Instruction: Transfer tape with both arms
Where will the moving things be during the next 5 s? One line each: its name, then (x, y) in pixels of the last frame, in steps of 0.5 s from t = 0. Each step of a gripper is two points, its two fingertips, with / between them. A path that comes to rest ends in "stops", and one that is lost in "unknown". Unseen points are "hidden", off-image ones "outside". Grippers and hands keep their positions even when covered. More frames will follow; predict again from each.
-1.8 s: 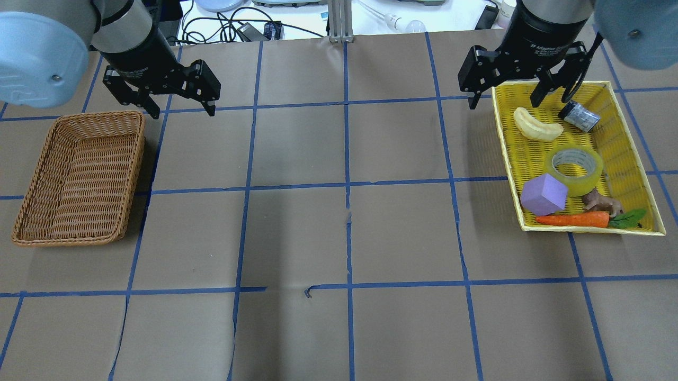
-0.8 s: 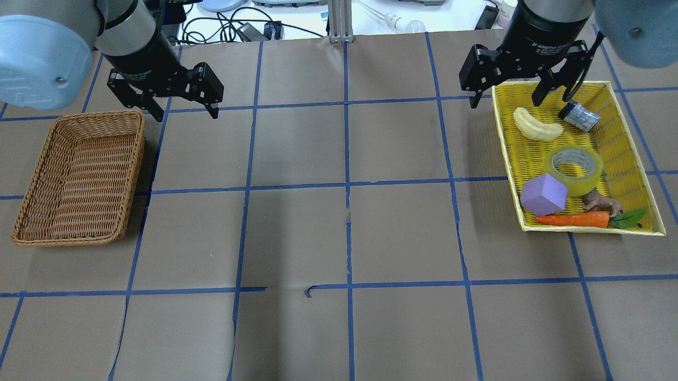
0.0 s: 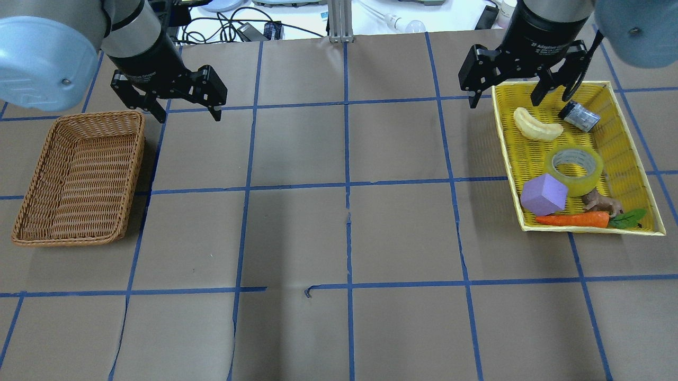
yellow tape roll: (574, 169) (574, 169) (574, 169) (574, 169) (574, 169) (575, 168) (575, 157) (536, 117) (440, 103) (378, 117) (342, 133)
robot's right gripper: (473, 103)/(531, 102) (475, 103)/(532, 102) (503, 98)/(559, 94) (568, 120)/(613, 111) (577, 152)/(615, 141) (580, 164)/(602, 156) (591, 153)/(599, 150) (562, 103)/(571, 100) (457, 99)/(466, 97) (380, 111)/(388, 111) (356, 130)/(364, 129)

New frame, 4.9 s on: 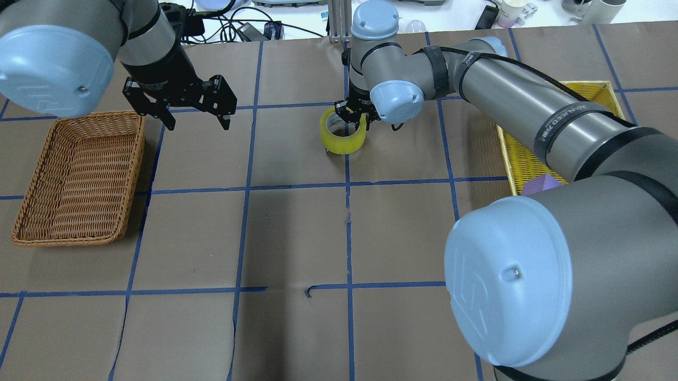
yellow tape roll: (343, 130) (340, 136) (340, 137) (340, 137) (340, 137) (340, 137) (340, 137) (340, 137) (337, 137) (320, 133) (255, 114)
robot's left gripper: (176, 126)/(226, 125) (177, 126)/(227, 125) (183, 121)/(232, 119) (217, 111)/(264, 105) (269, 109)/(311, 103) (297, 131)/(334, 126) (302, 139)/(337, 134) (305, 135)/(339, 131) (315, 147)/(327, 146) (300, 137)/(308, 136) (219, 118)/(228, 117)
robot's right gripper: (359, 126)/(367, 126) (354, 131)/(365, 131) (346, 116)/(381, 113) (392, 99)/(439, 95) (461, 117)/(516, 113) (467, 121)/(524, 118) stops

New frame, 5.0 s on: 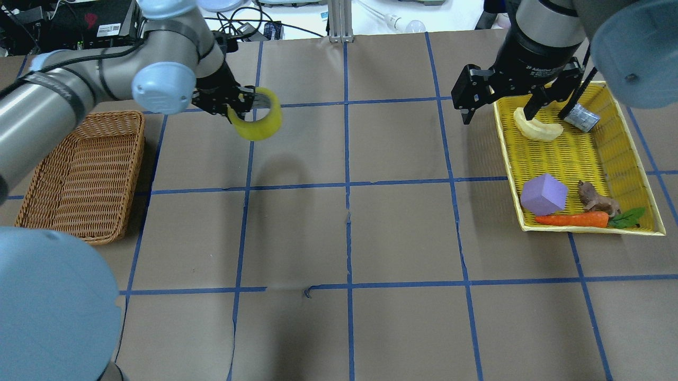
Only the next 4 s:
yellow tape roll: (254, 113) (156, 124) (116, 154) (87, 187) stops
robot's left gripper: (217, 118)/(226, 117) (120, 137)/(129, 137) (63, 176)/(71, 176) (68, 192)/(76, 192) (46, 173)/(71, 174) (57, 145)/(97, 144) (116, 141)/(158, 135) (171, 153)/(216, 148) (186, 146)/(235, 140)

